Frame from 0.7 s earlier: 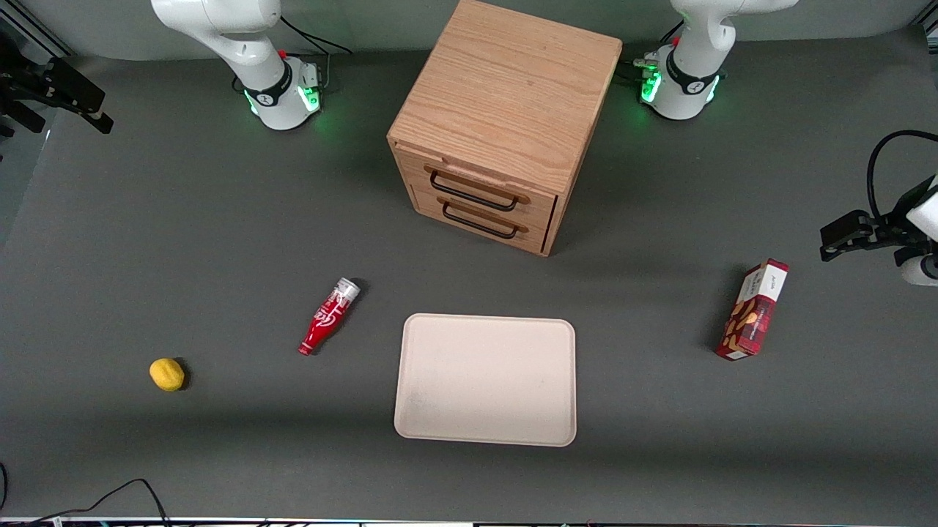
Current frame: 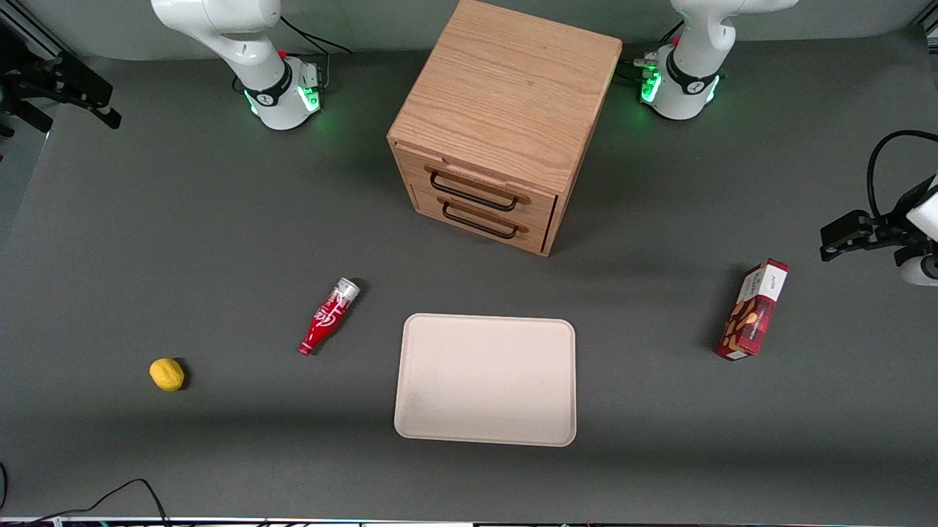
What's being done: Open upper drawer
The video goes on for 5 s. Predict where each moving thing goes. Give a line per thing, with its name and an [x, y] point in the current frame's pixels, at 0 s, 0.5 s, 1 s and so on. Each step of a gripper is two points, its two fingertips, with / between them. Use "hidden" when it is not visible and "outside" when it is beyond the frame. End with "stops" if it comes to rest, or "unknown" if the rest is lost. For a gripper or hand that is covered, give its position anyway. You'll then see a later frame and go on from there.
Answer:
wooden upper drawer with black handle: [491, 149] [491, 149] [491, 149] [491, 149] [491, 149] [491, 149] [491, 149] [491, 149] [488, 156] [484, 166] [479, 179]
gripper: [57, 129]/[120, 124] [156, 165]/[208, 137] [322, 207]/[356, 162] [371, 228]/[395, 177] [428, 247]/[447, 200] [448, 240]/[464, 194] [455, 232]/[470, 188] [461, 231]/[477, 189] [459, 235]/[475, 193] [454, 254]/[471, 213] [449, 271]/[468, 231]

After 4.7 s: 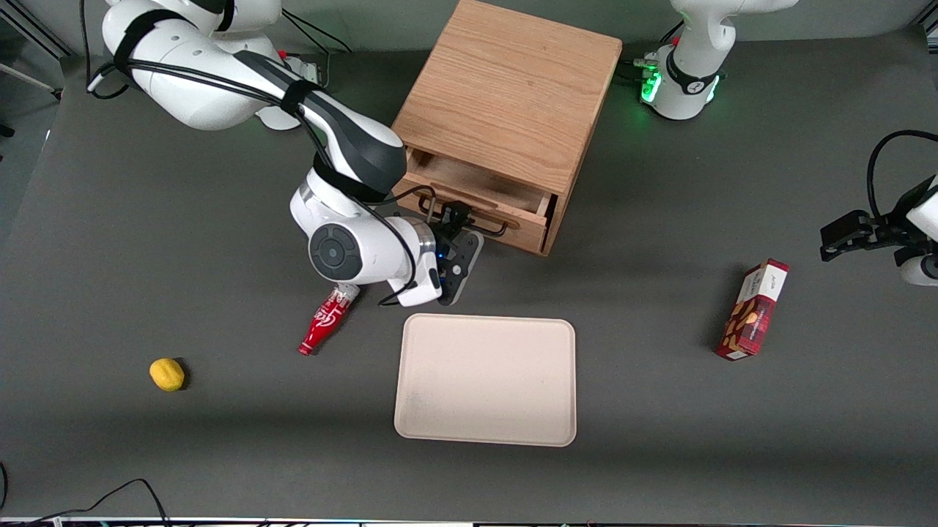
wooden upper drawer with black handle: [482, 171] [476, 185] [470, 200] [465, 214] [459, 228] [454, 238] stops
gripper: [452, 262]/[470, 221] [444, 279]/[464, 238] [431, 293]/[453, 254] [422, 309]/[445, 270] [414, 324]/[438, 286] [405, 336]/[429, 299] [400, 341]/[424, 303] [388, 324]/[416, 274] [270, 243]/[321, 188] [204, 228]/[270, 196] [40, 175]/[107, 168]

